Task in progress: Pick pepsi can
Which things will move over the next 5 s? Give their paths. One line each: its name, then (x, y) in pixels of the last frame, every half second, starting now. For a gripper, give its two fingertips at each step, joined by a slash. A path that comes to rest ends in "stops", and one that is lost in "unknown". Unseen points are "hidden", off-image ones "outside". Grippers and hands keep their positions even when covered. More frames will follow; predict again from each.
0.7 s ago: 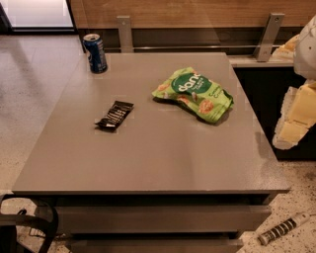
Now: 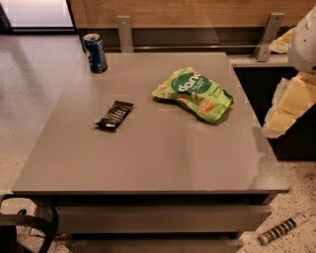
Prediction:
robot gripper: (268, 133)/(271, 47) (225, 118)/(245, 45) (196, 100)/(225, 32) (175, 82)/(208, 13) (159, 62)/(196, 1) (145, 46)/(185, 0) (130, 42)/(170, 4) (115, 43)/(152, 11) (105, 44)/(141, 14) (99, 45)/(134, 17) (92, 52)/(125, 27)

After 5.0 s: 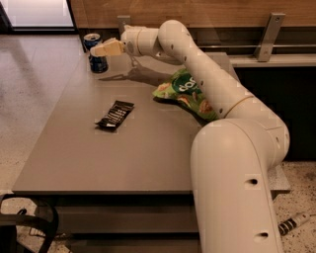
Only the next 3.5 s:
blue pepsi can: (95, 53) (95, 53) (95, 53) (96, 53) (96, 52) (94, 53) (93, 53) (96, 44)
robot gripper: (92, 52)/(125, 27) (87, 54)/(119, 30) (81, 57)/(112, 34) (83, 53)/(99, 39) (83, 51)/(94, 41) (83, 52)/(93, 42) (82, 52)/(92, 42) (83, 43)/(94, 33)

